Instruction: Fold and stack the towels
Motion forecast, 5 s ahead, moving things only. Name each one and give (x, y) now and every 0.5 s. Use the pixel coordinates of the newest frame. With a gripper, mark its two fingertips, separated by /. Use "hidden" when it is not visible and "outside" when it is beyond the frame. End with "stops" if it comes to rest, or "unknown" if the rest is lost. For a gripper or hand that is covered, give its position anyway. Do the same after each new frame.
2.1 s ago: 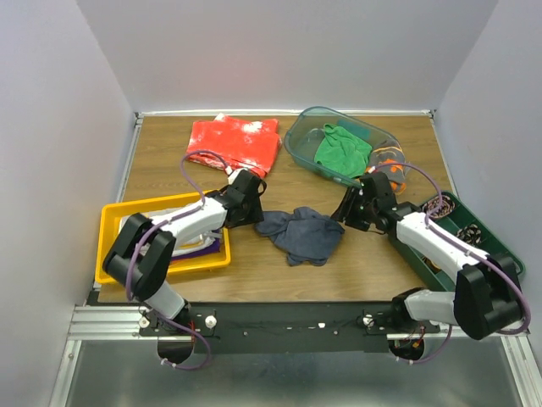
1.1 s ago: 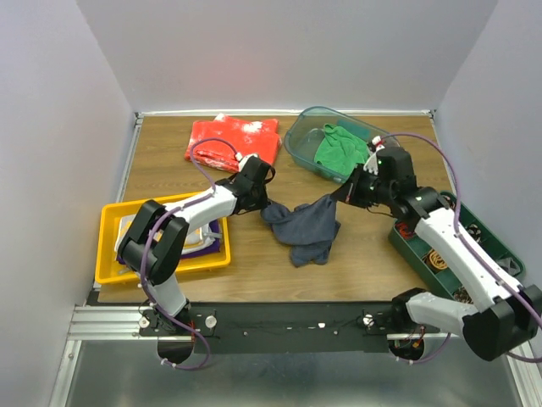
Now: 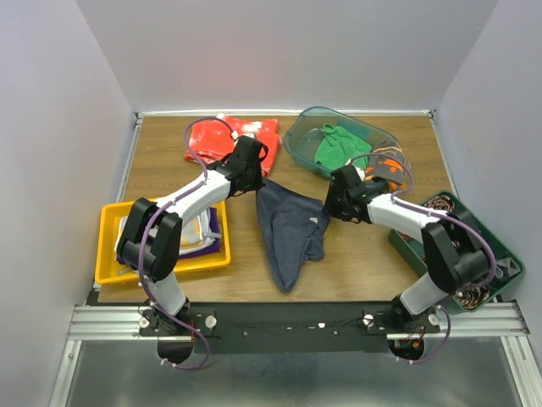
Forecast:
dark blue towel: (290, 228) (290, 228) (290, 228) (318, 165) (304, 168) (307, 181) (297, 187) (291, 188) (293, 214) (292, 243) (290, 228)
robot's left gripper: (259, 184)/(259, 184) (259, 186)/(259, 186) (256, 185)/(256, 185) (244, 141)/(244, 141) (226, 116)/(226, 116) (220, 89)/(220, 89) (239, 84)/(239, 84) (246, 122)/(246, 122) (264, 229)/(264, 229) (259, 257)/(259, 257) (243, 182)/(243, 182)
robot's right gripper: (324, 210)/(334, 213) (320, 204)/(329, 207) (327, 204)/(327, 204) (364, 117)/(364, 117) (410, 98)/(410, 98) (391, 76)/(391, 76) (350, 75)/(350, 75) (339, 110)/(339, 110) (336, 219)/(336, 219) (336, 249)/(336, 249) (343, 167)/(343, 167)

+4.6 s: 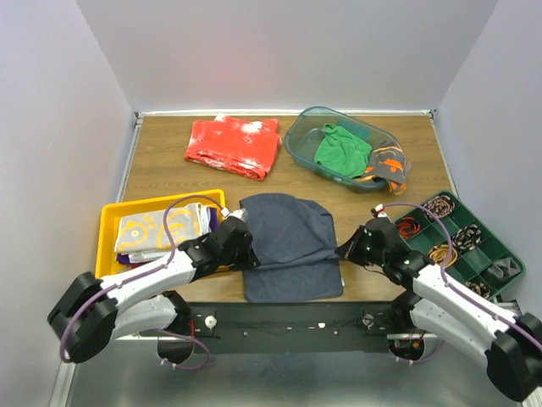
dark blue towel: (291, 249) (289, 223) (288, 209) (289, 229) (290, 248) (290, 249) stops
robot's left gripper: (258, 262)/(258, 262) (236, 154)/(236, 154) (229, 119)/(229, 119) (234, 159)/(234, 159) (247, 243)/(247, 243) (242, 254)/(251, 253) (240, 253)/(252, 251) (251, 259)/(252, 259) (249, 283)/(252, 284) (243, 281)/(253, 280) (246, 284)/(253, 283)
robot's right gripper: (337, 250)/(337, 250) (341, 141)/(341, 141) (337, 109)/(337, 109) (338, 143)/(338, 143) (339, 237)/(340, 237) (336, 239)/(345, 243) (316, 228)/(326, 230) (321, 244)/(322, 244) (329, 266)/(334, 267) (326, 261)/(338, 264) (326, 261)/(336, 264)

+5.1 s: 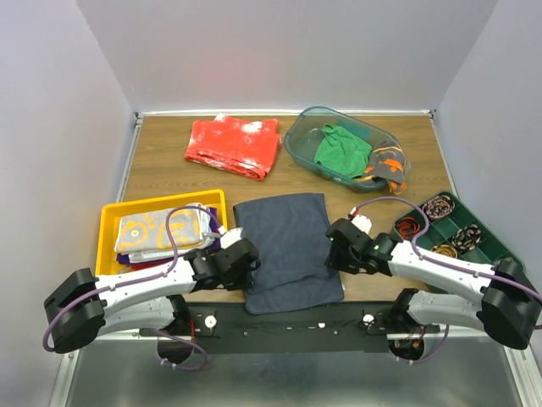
dark blue towel: (288, 253) (288, 253) (288, 254) (288, 257) (288, 258) (289, 260) stops
robot's left gripper: (247, 284)/(253, 283) (249, 284)/(249, 284) (249, 281)/(249, 281) (244, 280)/(244, 280) (245, 288)/(245, 288) (250, 302)/(250, 302) (249, 295)/(249, 295) (249, 298)/(249, 298) (249, 312)/(254, 313) (253, 251)/(261, 250) (255, 220)/(255, 220)
robot's right gripper: (327, 263)/(337, 266) (334, 266)/(334, 266) (334, 258)/(334, 258) (337, 249)/(337, 249) (342, 256)/(342, 256) (345, 282)/(345, 282) (345, 262)/(345, 262) (349, 270)/(349, 270) (346, 294)/(352, 296) (323, 236)/(331, 239) (318, 207)/(320, 208)

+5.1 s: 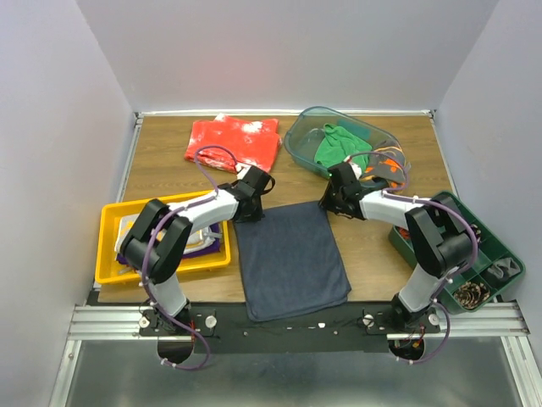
dark blue towel: (291, 261) (294, 256) (296, 254) (294, 249) (292, 241) (291, 231) (290, 247) stops
robot's left gripper: (255, 218)/(255, 218) (253, 200)/(261, 199) (237, 210)/(246, 208) (241, 207)/(246, 206) (247, 186)/(247, 186) (245, 187)/(245, 187) (247, 238)/(247, 238) (237, 247)/(249, 245) (243, 254)/(253, 253) (246, 254)/(246, 254) (246, 240)/(246, 240)
robot's right gripper: (321, 204)/(323, 204) (330, 198)/(337, 201) (329, 200)/(337, 202) (330, 198)/(333, 199) (336, 190)/(336, 190) (344, 189)/(344, 189) (341, 239)/(342, 240) (340, 246)/(347, 250) (338, 243)/(346, 248) (338, 244)/(340, 245) (341, 237)/(341, 237)

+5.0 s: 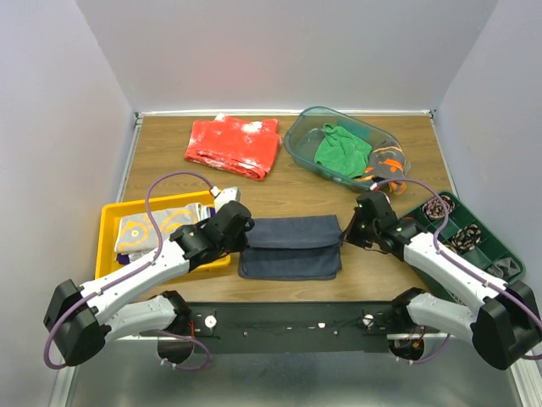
dark blue towel: (290, 248) (288, 253) (288, 253) (288, 253) (288, 254) (287, 256) (287, 257) (289, 257) (289, 252) (282, 238) (246, 220)
robot's left gripper: (246, 240)/(246, 240) (240, 260)/(240, 260) (242, 260)/(242, 260) (241, 259)/(241, 259) (241, 258)/(241, 258) (236, 276)/(243, 276) (230, 266)/(248, 264) (241, 259)/(251, 258) (251, 260)/(251, 260) (245, 239)/(245, 239) (200, 220)/(200, 220)
robot's right gripper: (341, 237)/(341, 237) (338, 254)/(346, 258) (335, 255)/(341, 258) (337, 246)/(337, 246) (339, 246)/(339, 246) (339, 268)/(343, 270) (330, 251)/(345, 258) (326, 246)/(338, 250) (328, 250)/(328, 250) (320, 225)/(320, 225) (280, 183)/(280, 183)

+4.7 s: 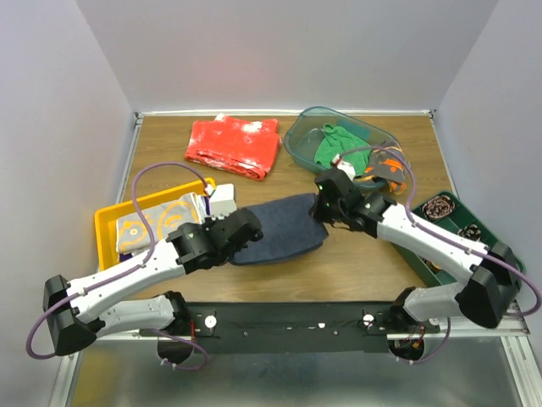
dark blue towel: (278, 230) (226, 213) (183, 202) (177, 214) (171, 226) stops
green towel: (342, 152) (342, 152) (342, 152) (342, 152) (342, 152) (342, 152) (342, 152) (343, 149) (349, 136) (328, 102) (297, 233)
robot's left gripper: (235, 234)/(235, 234) (173, 211)/(173, 211) (131, 219)/(131, 219) (123, 224)/(124, 224) (119, 202)/(142, 190) (214, 190)/(234, 185) (240, 192)/(261, 189) (245, 192)/(264, 189) (247, 184)/(266, 182) (238, 172)/(257, 168) (230, 198)/(250, 195)
robot's right gripper: (311, 211)/(311, 211) (255, 174)/(255, 174) (203, 184)/(203, 184) (197, 202)/(197, 202) (223, 182)/(240, 182) (319, 135)/(334, 142) (340, 152)/(354, 156) (347, 139)/(347, 139) (355, 88)/(355, 88) (350, 49)/(350, 49) (328, 187)/(338, 190)

